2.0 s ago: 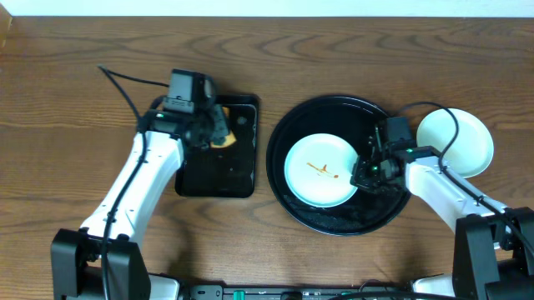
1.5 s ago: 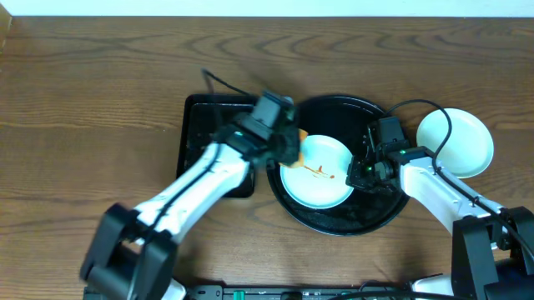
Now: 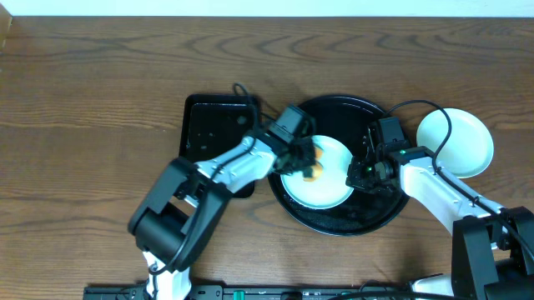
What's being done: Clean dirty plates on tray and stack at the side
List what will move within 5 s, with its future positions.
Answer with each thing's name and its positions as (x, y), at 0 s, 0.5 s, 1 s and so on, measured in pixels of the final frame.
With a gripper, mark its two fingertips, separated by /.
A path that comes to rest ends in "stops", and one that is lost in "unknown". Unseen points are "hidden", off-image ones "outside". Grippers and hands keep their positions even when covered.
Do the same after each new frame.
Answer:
green and yellow sponge: (311, 163) (286, 152) (269, 147) (253, 142) (248, 138) stops
pale mint plate: (318, 172) (313, 170) (315, 165) (318, 160) (354, 163) (358, 164) (361, 168) (363, 156) (365, 129) (369, 121) (373, 115)
robot's left gripper: (320, 156)/(322, 156) (295, 141)/(296, 140) (273, 125)/(274, 125) (261, 128)/(262, 128) (254, 125)/(256, 125) stops
robot's right gripper: (354, 181)/(354, 181) (350, 181)/(350, 181) (352, 182)/(352, 182) (356, 160)/(356, 160) (394, 156)/(394, 156) (399, 156)/(399, 156) (398, 139)/(398, 139) (408, 148)/(408, 148) (394, 110)/(394, 110) (401, 104)/(401, 104) (401, 104)/(401, 104)

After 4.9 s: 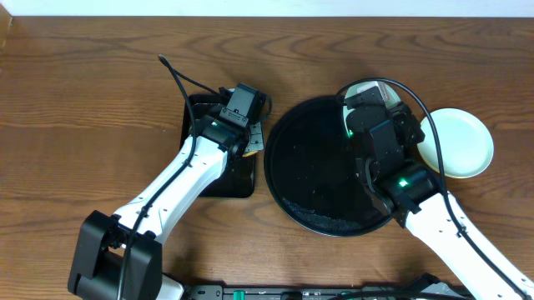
green and yellow sponge: (248, 138) (237, 133) (225, 130) (222, 135) stops
pale mint plate: (373, 115) (401, 124) (442, 137) (454, 142) stops
robot's left gripper: (254, 125)/(255, 125) (249, 123)/(250, 123) (222, 109)/(224, 109) (218, 114)/(240, 117) (211, 117)/(240, 119) (197, 159)/(228, 156) (184, 171)/(217, 168) stops
robot's right gripper: (401, 104)/(401, 104) (432, 116)/(432, 116) (495, 145)/(495, 145) (483, 132)/(500, 145) (400, 124)/(437, 132) (376, 164)/(415, 166) (388, 175)/(434, 174) (391, 194)/(437, 193) (391, 208)/(437, 207) (412, 183)/(465, 179) (395, 166)/(445, 161)

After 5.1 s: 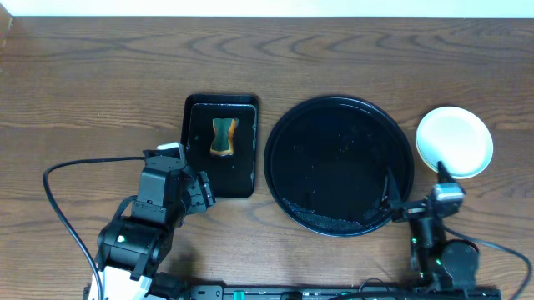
robot's left gripper: (183, 171)/(216, 168) (183, 172)/(216, 168) (183, 172)/(216, 168) (183, 172)/(216, 168) (164, 167)/(199, 166) (159, 159)/(194, 162) (159, 163)/(195, 167) stops

